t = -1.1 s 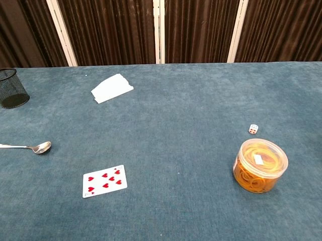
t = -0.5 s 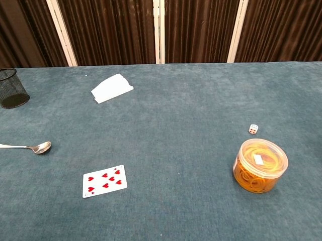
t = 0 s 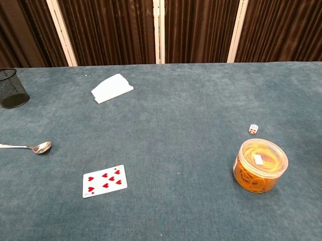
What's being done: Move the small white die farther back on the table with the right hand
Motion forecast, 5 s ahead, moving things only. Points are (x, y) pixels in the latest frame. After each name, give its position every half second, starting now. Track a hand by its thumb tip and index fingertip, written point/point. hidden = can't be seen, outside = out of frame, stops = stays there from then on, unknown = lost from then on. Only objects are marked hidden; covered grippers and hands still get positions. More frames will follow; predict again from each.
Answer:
small white die: (254, 129) (254, 129) (254, 129) (254, 129) (254, 129) (254, 129) (254, 127) (254, 106) (245, 88) (219, 94) (202, 88)
right robot hand: outside (292, 111)/(278, 81) (252, 123)/(244, 102) (247, 129)/(242, 112) (249, 134)/(246, 120) (251, 131)/(250, 122) (253, 130)/(253, 122) (252, 110)/(254, 101) (265, 83)/(262, 68) (283, 79)/(271, 59) outside

